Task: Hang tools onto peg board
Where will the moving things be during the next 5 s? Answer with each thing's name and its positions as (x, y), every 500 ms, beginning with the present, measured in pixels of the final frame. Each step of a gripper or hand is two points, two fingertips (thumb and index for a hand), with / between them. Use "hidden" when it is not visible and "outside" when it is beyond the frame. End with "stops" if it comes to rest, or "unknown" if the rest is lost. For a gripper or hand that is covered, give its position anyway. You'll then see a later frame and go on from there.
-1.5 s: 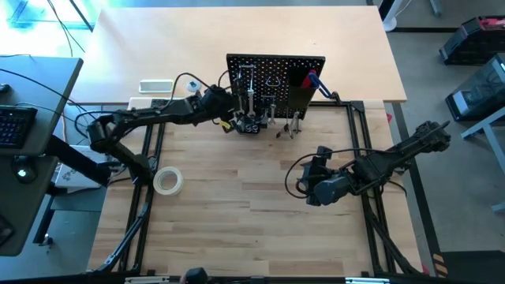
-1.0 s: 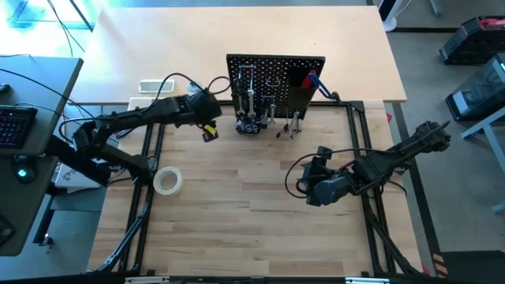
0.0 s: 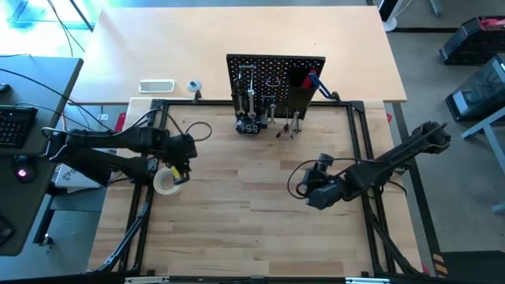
white masking tape roll: (168, 181) (168, 181) (168, 181) (168, 181) (168, 181) (168, 181) (170, 181) (192, 177) (236, 180) (259, 188) (261, 189)
robot's left gripper: (189, 162)/(190, 170) (183, 180)/(184, 187) (176, 180)/(179, 186) (176, 179)/(181, 185) (177, 181)/(182, 187) (179, 180)/(186, 188) (180, 182)/(188, 190) (190, 184)/(192, 188) (244, 196)/(242, 199) (253, 201)/(250, 204) (254, 200)/(250, 202)
robot's right gripper: (301, 181)/(305, 170) (294, 183)/(297, 172) (291, 181)/(294, 170) (292, 185)/(295, 174) (293, 187)/(295, 176) (294, 188)/(297, 177) (295, 189)/(298, 178) (299, 193)/(302, 182) (299, 195)/(302, 184) (294, 191)/(298, 179) (281, 189)/(283, 177)

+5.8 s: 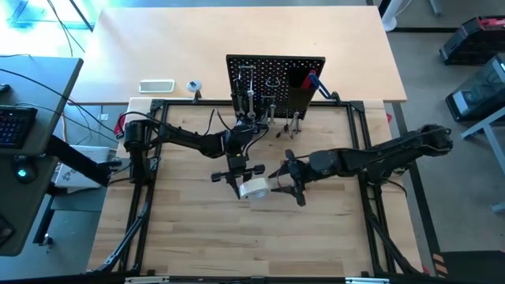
white masking tape roll: (255, 188) (259, 190) (263, 193) (272, 184) (288, 160) (288, 145) (290, 135) (292, 128) (292, 122) stops
robot's left gripper: (245, 198)/(241, 199) (245, 198)/(241, 199) (249, 197)/(243, 198) (254, 185)/(245, 187) (260, 184)/(252, 188) (260, 196)/(253, 201) stops
robot's right gripper: (271, 190)/(269, 177) (267, 195)/(264, 183) (268, 195)/(265, 186) (285, 188)/(283, 179) (299, 166)/(300, 157) (295, 150)/(297, 142) (297, 140)/(299, 133) (299, 134)/(301, 126) (300, 125)/(302, 117) (297, 126)/(299, 119) (299, 122)/(303, 114)

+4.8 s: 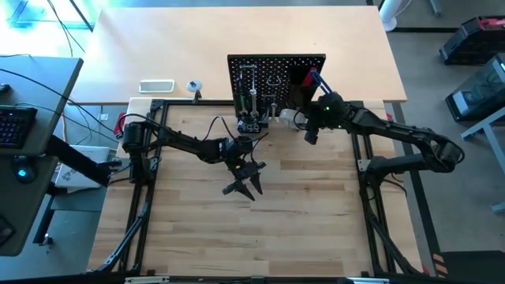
robot's left gripper: (262, 195)/(255, 200) (261, 196)/(254, 201) (260, 196)/(254, 201) (260, 194)/(254, 200) (251, 183)/(246, 189) (226, 155)/(224, 160) (206, 153)/(205, 159) (203, 155)/(203, 161) stops
robot's right gripper: (298, 123)/(301, 116) (301, 123)/(305, 115) (302, 126)/(306, 117) (305, 132)/(309, 123) (306, 141)/(309, 131) (315, 147)/(318, 135) (316, 156)/(319, 143) (319, 157)/(322, 146) (324, 153)/(328, 143) (324, 152)/(328, 142) (324, 148)/(330, 138)

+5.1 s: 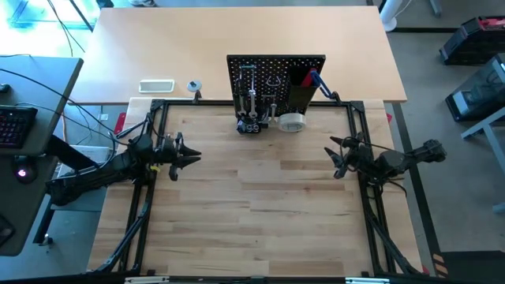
human hand: outside outside outside outside outside outside outside outside (0, 226)/(2, 211) (1, 206)/(7, 187) (2, 185)/(12, 163)

